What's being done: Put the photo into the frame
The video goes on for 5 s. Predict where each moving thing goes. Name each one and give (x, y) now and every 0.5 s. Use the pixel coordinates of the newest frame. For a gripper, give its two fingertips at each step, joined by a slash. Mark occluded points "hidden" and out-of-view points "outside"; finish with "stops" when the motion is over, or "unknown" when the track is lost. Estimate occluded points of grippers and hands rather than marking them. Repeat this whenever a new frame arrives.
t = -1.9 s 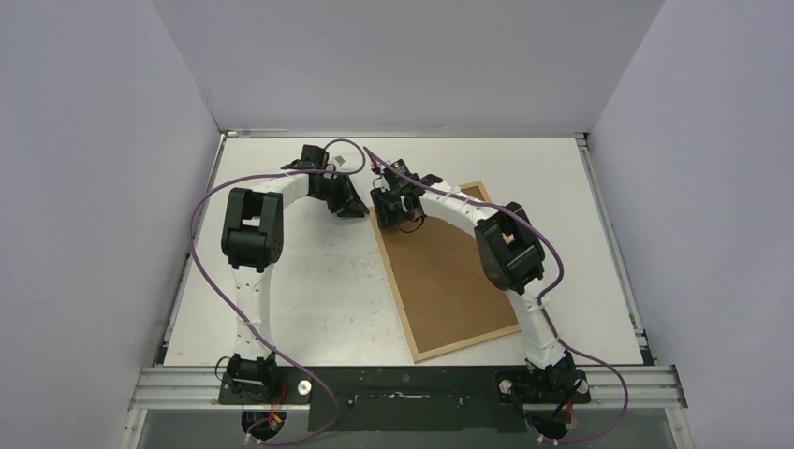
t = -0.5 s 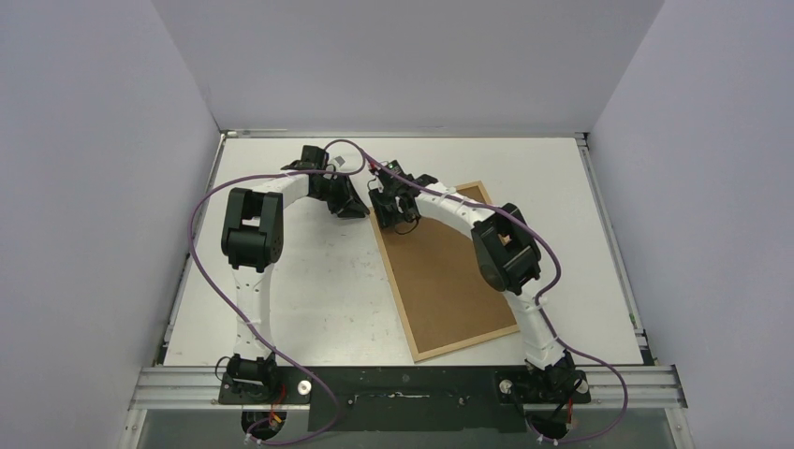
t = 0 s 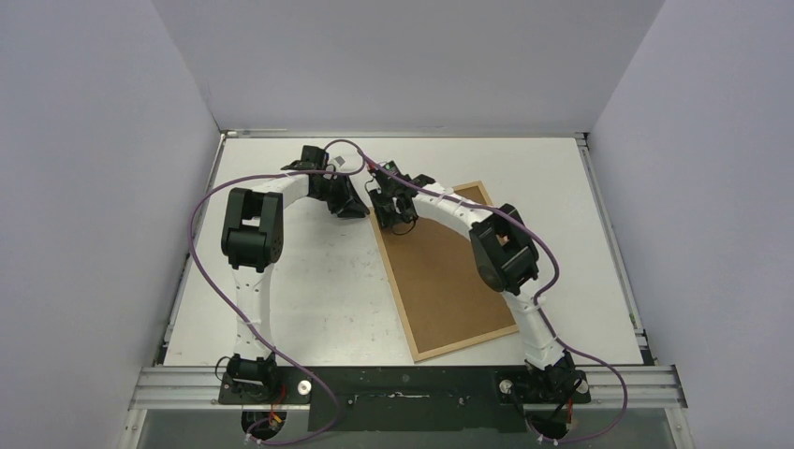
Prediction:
wooden picture frame with brown backing: (453, 268) (453, 268) (453, 268) (453, 268) (453, 268) (453, 268) (451, 266) (450, 261) (451, 252) (451, 243) (453, 236)
robot's left gripper: (365, 217)/(369, 213) (365, 217)/(369, 213) (355, 215)/(360, 210) (347, 187)/(359, 179) (371, 190)/(383, 186) (377, 192)/(389, 189) (380, 203)/(385, 199) (358, 222)/(364, 219) (357, 245)/(364, 242) (349, 245)/(363, 242) (354, 238)/(364, 235)
robot's right gripper: (382, 228)/(390, 225) (383, 231)/(391, 227) (384, 226)/(396, 222) (462, 209)/(488, 217) (527, 257)/(554, 285) (526, 285)/(541, 320) (519, 281)/(539, 313) (505, 243)/(530, 268) (492, 193)/(520, 209) (469, 191)/(500, 202) (412, 213)/(442, 218)

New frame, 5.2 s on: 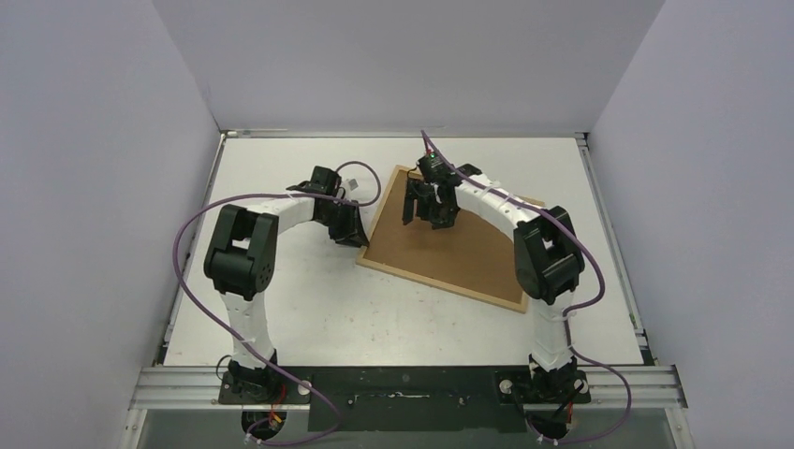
wooden picture frame with brown backing: (455, 236) (469, 243) (476, 248) stops
robot's left gripper: (363, 245)/(369, 244) (380, 267)/(384, 266) (380, 262)/(386, 259) (385, 242)/(391, 239) (390, 245)/(395, 241) stops
robot's right gripper: (406, 223)/(433, 227) (411, 240)/(430, 243) (405, 251)/(431, 253) (397, 265)/(421, 265) (398, 264)/(420, 264) (399, 262)/(420, 263) (399, 261)/(420, 264) (399, 261)/(421, 264) (406, 262)/(421, 263) (404, 262)/(420, 263) (400, 261)/(420, 263)

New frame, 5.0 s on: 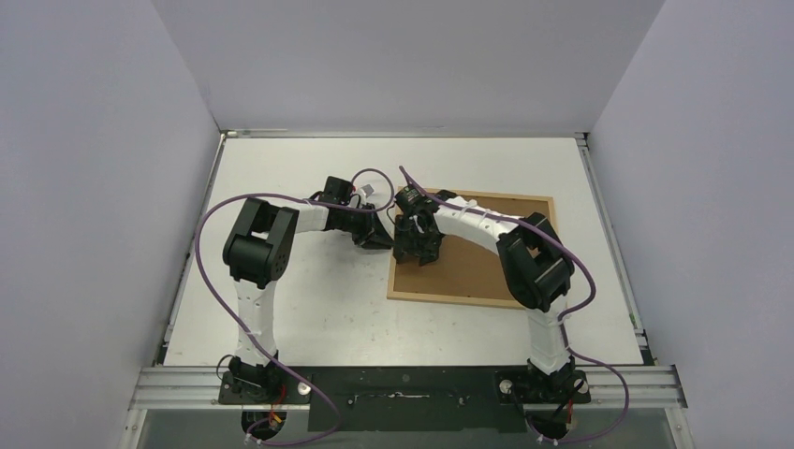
robot's left gripper: (392, 247)/(395, 244) (392, 247)/(395, 244) (390, 246)/(393, 244) (384, 245)/(387, 243) (378, 242)/(382, 239) (378, 230)/(382, 227) (382, 239)/(389, 234) stops
robot's right gripper: (400, 261)/(420, 263) (401, 262)/(421, 263) (401, 265)/(419, 264) (400, 256)/(420, 255) (399, 249)/(420, 248) (409, 210)/(428, 213) (401, 213)/(420, 216) (402, 215)/(419, 217) (401, 215)/(418, 216) (403, 215)/(413, 215) (402, 215)/(408, 215)

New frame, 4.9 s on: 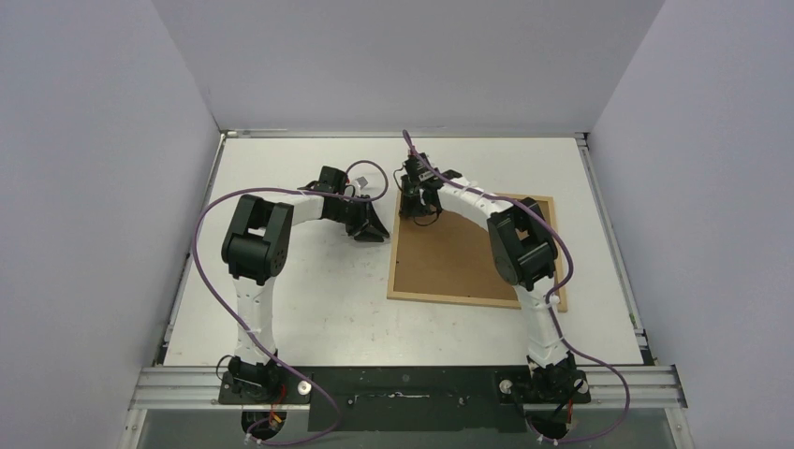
robot's left gripper: (384, 239)/(389, 235) (384, 238)/(389, 234) (384, 238)/(389, 234) (383, 237)/(388, 233) (383, 236)/(388, 233) (375, 228)/(381, 224) (349, 221)/(356, 216) (343, 225)/(350, 219) (343, 224)/(351, 217) (345, 226)/(355, 216) (359, 231)/(370, 221)
robot's right gripper: (403, 215)/(408, 215) (404, 214)/(408, 215) (404, 214)/(407, 215) (406, 215)/(408, 215) (405, 214)/(409, 214) (419, 207)/(436, 208) (390, 217)/(411, 217) (393, 228)/(401, 228) (389, 240)/(395, 238) (390, 274)/(401, 268) (396, 241)/(410, 238)

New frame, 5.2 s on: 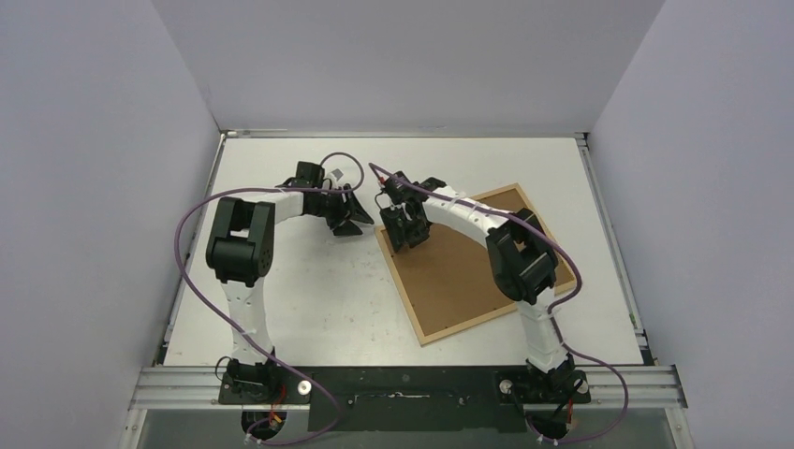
wooden picture frame with brown backing: (474, 258) (474, 258) (474, 258) (474, 258) (474, 258) (474, 258) (474, 257) (473, 253) (462, 253) (453, 257) (452, 257)
robot's left gripper: (363, 231)/(373, 222) (364, 231)/(373, 224) (364, 231)/(373, 224) (353, 231)/(362, 224) (342, 229)/(351, 222) (338, 225)/(348, 218) (337, 230)/(347, 223) stops
robot's right gripper: (397, 250)/(410, 245) (394, 254)/(409, 249) (395, 255)/(409, 250) (396, 256)/(410, 250) (405, 238)/(422, 236) (416, 201)/(434, 206) (424, 209)/(444, 216) (425, 208)/(435, 210) (390, 245)/(400, 242) (385, 268)/(393, 261) (381, 274)/(397, 263)

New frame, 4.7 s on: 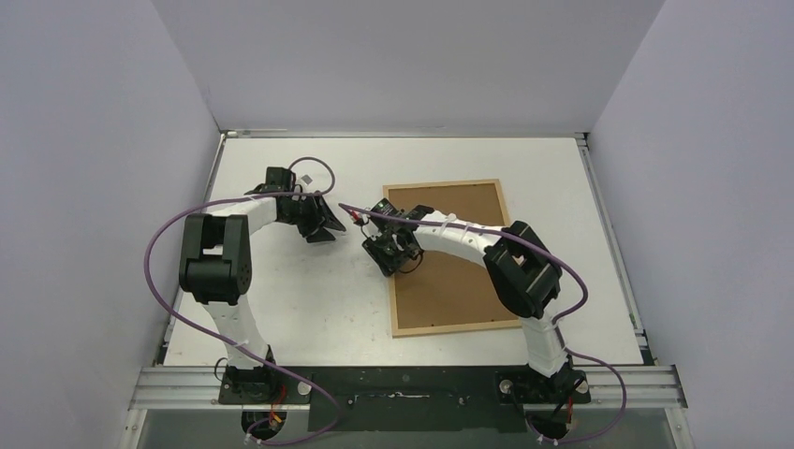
robot's left gripper: (335, 237)/(345, 229) (335, 230)/(346, 220) (357, 221)/(365, 213) (384, 227)/(389, 222) (385, 233)/(390, 229) stops
robot's right gripper: (385, 274)/(394, 266) (389, 250)/(409, 246) (394, 232)/(408, 232) (396, 240)/(413, 239) (393, 250)/(409, 247) stops

